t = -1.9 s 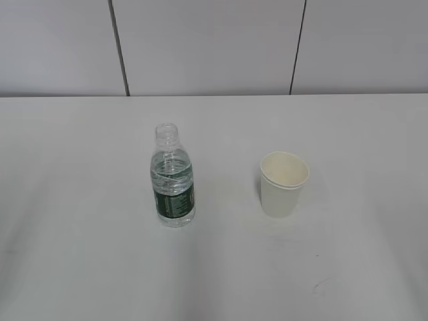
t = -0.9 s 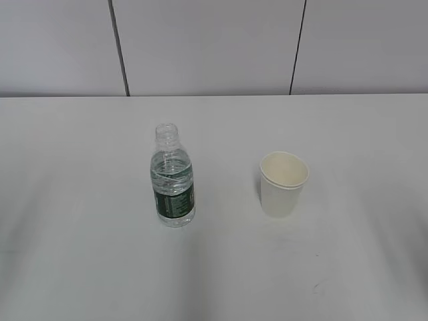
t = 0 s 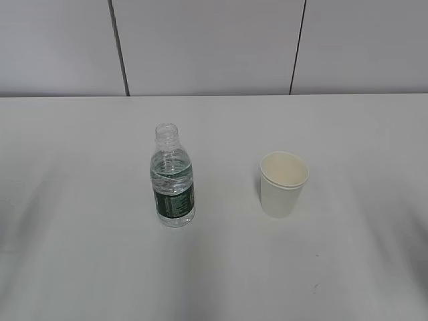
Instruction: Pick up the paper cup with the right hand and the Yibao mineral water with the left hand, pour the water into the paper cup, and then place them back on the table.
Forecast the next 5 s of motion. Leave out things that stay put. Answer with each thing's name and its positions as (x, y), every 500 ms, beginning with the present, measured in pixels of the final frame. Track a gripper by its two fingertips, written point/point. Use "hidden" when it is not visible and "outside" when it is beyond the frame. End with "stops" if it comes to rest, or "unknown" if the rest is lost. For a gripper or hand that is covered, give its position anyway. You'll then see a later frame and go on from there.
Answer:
robot's left gripper: outside outside outside outside outside/(6, 157) (28, 176)/(56, 185) (52, 201)/(76, 213) (68, 183)/(90, 199) (95, 181)/(118, 203) (132, 182)/(154, 204) (146, 183)/(167, 201)
robot's right gripper: outside outside outside (421, 170)/outside (389, 173)/outside (357, 198)/(393, 177) (338, 209)/(370, 187) (317, 233)/(344, 214) (307, 229)/(336, 208) (297, 223)/(324, 202) (290, 217)/(316, 196)

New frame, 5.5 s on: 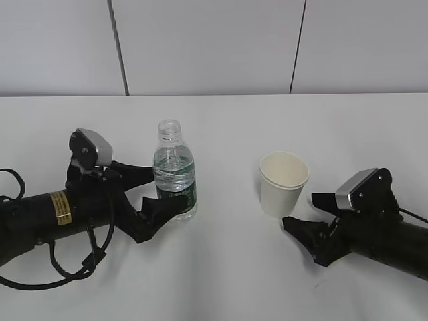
clear water bottle with green label: (175, 175) (175, 175) (175, 175) (175, 175) (174, 174) (174, 174) (174, 174) (174, 174) (170, 165) (165, 155) (156, 150)
white paper cup: (283, 184) (283, 184) (283, 184) (283, 184) (283, 184) (283, 183) (282, 179) (280, 180) (271, 177) (261, 173) (256, 178)
robot's left gripper: (161, 179)/(181, 200) (172, 183)/(191, 202) (176, 181)/(194, 198) (178, 181)/(194, 193) (179, 182)/(194, 194) (179, 182)/(194, 195) (179, 182)/(194, 194) (179, 182)/(194, 194) (179, 182)/(194, 194) (174, 160)/(189, 174) (156, 158)/(172, 173)
robot's right gripper: (289, 223)/(314, 201) (288, 227)/(312, 205) (288, 227)/(311, 206) (289, 226)/(311, 206) (284, 222)/(307, 202) (281, 213)/(305, 193) (269, 203)/(293, 184) (259, 199)/(282, 180) (257, 200)/(274, 183) (245, 189)/(259, 168) (240, 202)/(251, 179)

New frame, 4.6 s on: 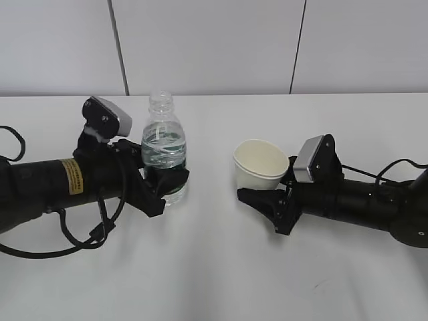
clear water bottle with green label: (164, 152) (154, 150) (145, 150) (147, 148) (148, 145) (147, 142) (147, 142) (147, 138) (146, 136) (143, 136) (140, 139)
white paper cup: (259, 172) (256, 179) (241, 184) (226, 177) (214, 171) (212, 170) (212, 173) (210, 176) (206, 180) (203, 183) (199, 186)
robot's left gripper: (169, 158)/(184, 173) (155, 157)/(170, 172) (145, 158)/(157, 172) (143, 151)/(153, 168) (148, 153)/(157, 171) (142, 147)/(150, 166) (141, 145)/(148, 165) (145, 135)/(149, 156) (144, 125)/(147, 147) (144, 126)/(144, 148) (138, 126)/(136, 148)
robot's right gripper: (243, 193)/(256, 171) (240, 202)/(251, 179) (226, 208)/(234, 184) (219, 187)/(227, 162) (205, 192)/(213, 167) (201, 195)/(207, 170) (200, 198)/(206, 173) (199, 201)/(204, 177) (198, 208)/(200, 182) (191, 214)/(192, 187) (194, 215)/(196, 189)

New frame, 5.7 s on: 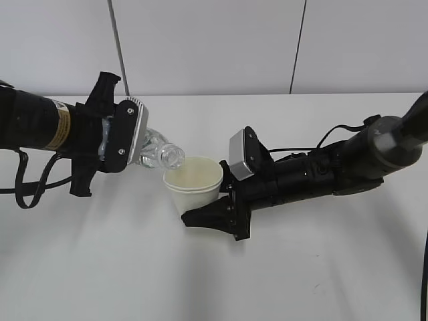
clear water bottle with green label: (136, 143) (134, 140) (133, 138) (133, 132) (134, 129) (135, 124) stops
robot's left gripper: (140, 129)/(135, 151) (141, 116)/(136, 136) (138, 116)/(131, 136) (135, 114)/(128, 134) (137, 106)/(129, 126) (137, 98)/(130, 119) stops

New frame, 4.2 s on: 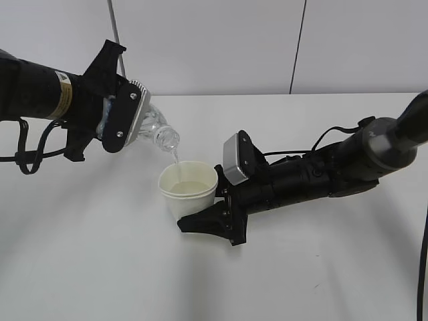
clear water bottle with green label: (135, 121) (135, 121) (135, 122) (136, 122) (146, 104) (161, 104) (139, 117) (146, 143) (163, 168) (181, 181) (178, 175)
white paper cup: (189, 195) (189, 195) (189, 195) (189, 191) (189, 190) (203, 180) (226, 160) (243, 148) (263, 148) (277, 167) (283, 193)
robot's left gripper: (137, 97)/(130, 117) (138, 97)/(130, 117) (138, 98)/(130, 117) (140, 99)/(133, 119) (147, 93)/(148, 115) (159, 106)/(169, 122) (143, 123)/(155, 135) (156, 151)/(166, 162) (172, 175)/(178, 190) (191, 185)/(197, 202) (186, 189)/(194, 203)
robot's right gripper: (184, 223)/(187, 196) (184, 222)/(187, 196) (184, 223)/(187, 196) (183, 219)/(187, 192) (183, 218)/(187, 192) (196, 211)/(199, 186) (219, 189)/(224, 167) (231, 171)/(240, 153) (249, 173)/(260, 157) (260, 185)/(275, 170) (266, 217)/(281, 197)

